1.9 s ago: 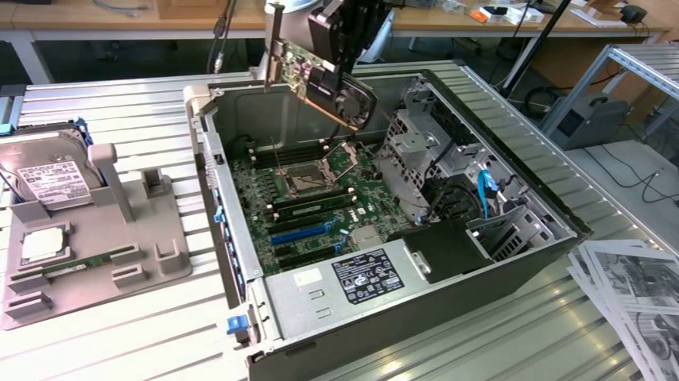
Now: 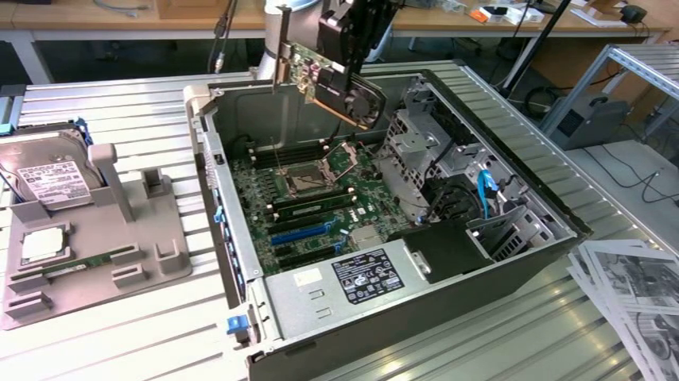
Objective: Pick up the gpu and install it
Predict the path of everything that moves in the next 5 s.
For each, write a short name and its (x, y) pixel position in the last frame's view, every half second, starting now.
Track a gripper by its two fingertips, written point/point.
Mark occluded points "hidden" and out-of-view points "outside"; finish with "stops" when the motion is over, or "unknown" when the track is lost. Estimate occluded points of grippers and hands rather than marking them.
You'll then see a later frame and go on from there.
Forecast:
graphics card: (329, 85) (328, 86) (328, 87) (327, 88) (327, 90) (326, 92) (326, 95) stops

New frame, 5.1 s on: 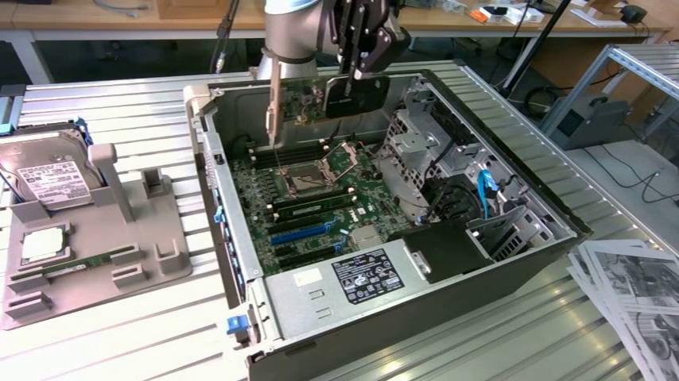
graphics card: (326, 99) (325, 103) (324, 108) (323, 113) (322, 117) (321, 119) (321, 119) (321, 119) (322, 122) (323, 127) (323, 133)
gripper: (344, 84)/(351, 91) (344, 87)/(350, 94) (342, 93)/(348, 100) (341, 97)/(348, 104) (340, 101)/(346, 108) (339, 103)/(346, 110) (340, 104)/(346, 111) (340, 104)/(346, 111) (340, 105)/(345, 112) (339, 111)/(344, 118) (339, 115)/(344, 122)

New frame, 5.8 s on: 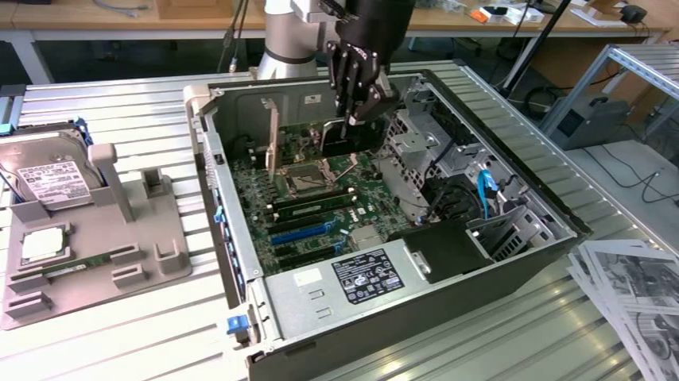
graphics card: (325, 142) (325, 146) (325, 151) (324, 157) (323, 164) (322, 171) (320, 179) (321, 181) stops
gripper: (342, 126)/(347, 134) (342, 129)/(348, 137) (341, 133)/(347, 141) (340, 140)/(345, 147) (338, 148)/(343, 156) (337, 154)/(342, 162) (335, 162)/(340, 170) (335, 163)/(340, 171) stops

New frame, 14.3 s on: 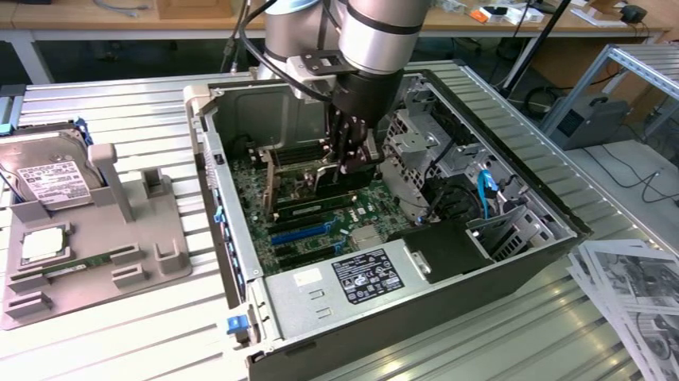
graphics card: (318, 184) (319, 184) (319, 185) (319, 187) (318, 189) (314, 190) (311, 194) (310, 197) (310, 200) (310, 202) (308, 207)
gripper: (335, 169)/(340, 177) (335, 169)/(340, 177) (335, 169)/(340, 177) (336, 171)/(341, 179) (338, 173)/(342, 182) (332, 176)/(337, 185) (331, 181)/(335, 189) (326, 184)/(331, 192) (327, 188)/(332, 197) stops

